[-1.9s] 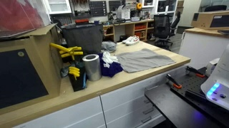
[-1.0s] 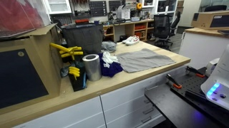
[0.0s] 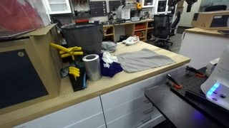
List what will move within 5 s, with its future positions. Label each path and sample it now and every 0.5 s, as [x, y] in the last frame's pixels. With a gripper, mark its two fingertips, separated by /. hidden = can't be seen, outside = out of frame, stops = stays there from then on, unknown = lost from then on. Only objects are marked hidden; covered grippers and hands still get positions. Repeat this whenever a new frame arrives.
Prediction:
gripper: [187, 13]/[173, 14] [192, 19]/[178, 21] [192, 21]/[179, 24] [190, 28]/[177, 31] [188, 40]/[176, 42] [190, 49]/[178, 53] [189, 56]/[177, 60] [183, 59]/[172, 62] [181, 58]/[170, 61] [182, 59]/[171, 62] [180, 61]/[173, 63]

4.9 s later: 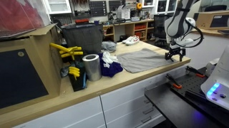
grey towel: [145, 60] [146, 60] [147, 60] [146, 61] [145, 61] [144, 61] [142, 62] [141, 62] stops
gripper: [180, 61]/[172, 63] [180, 62]/[178, 63] [176, 58]/[176, 58] [171, 55]/[171, 55] [164, 57]/[164, 57] [159, 59]/[159, 59] [154, 62]/[154, 62] [151, 63]/[151, 63] [148, 64]/[148, 64] [146, 66]/[146, 66] [141, 65]/[141, 65]

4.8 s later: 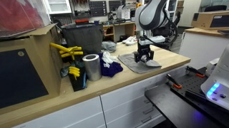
gripper: [144, 65]/[144, 65] [139, 69]/[139, 69] [142, 71]/[138, 71] [141, 58]/[132, 58] [150, 48]/[139, 48] [158, 44]/[147, 45] [160, 45]/[149, 46] [158, 43]/[148, 44] [159, 42]/[149, 44] [159, 42]/[150, 44] [157, 44]/[149, 46]

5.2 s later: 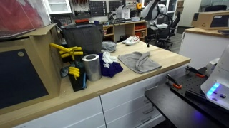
gripper: [156, 45]/[149, 47] [153, 50]/[147, 52] [150, 53]/[147, 53] [146, 52]/[146, 52] [140, 51]/[140, 51] [134, 53]/[134, 52] [128, 54]/[128, 54] [125, 54]/[124, 54] [120, 57]/[120, 57] [122, 53]/[117, 52] [131, 48]/[122, 46]

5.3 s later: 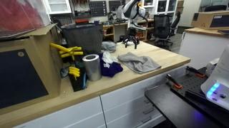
grey towel: [139, 63] [139, 63] [139, 63] [139, 63] [139, 63] [139, 63] [139, 63] [139, 63] [139, 62] [140, 60] [143, 58]
gripper: [135, 49]/[126, 48] [140, 56]/[130, 55] [140, 61]/[131, 61] [144, 57]/[136, 58] [150, 58]/[142, 60] [148, 64]/[140, 66] [146, 65]/[138, 67] [145, 67]/[138, 69] [144, 69]/[140, 71] [145, 67]/[144, 67] [157, 60]/[157, 60]

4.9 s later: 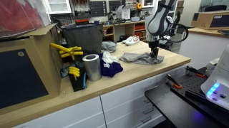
grey towel: [142, 58] [147, 57] [147, 57] [147, 57] [146, 57] [145, 57] [145, 58] stops
gripper: [155, 61]/[155, 61] [162, 55]/[161, 56] [153, 53]/[149, 56] [146, 55]/[140, 57] [140, 59]/[134, 61] [136, 59]/[133, 60] [134, 58]/[133, 59] [132, 54]/[132, 54] [130, 54]/[130, 54] [127, 52]/[126, 52] [126, 50]/[126, 50]

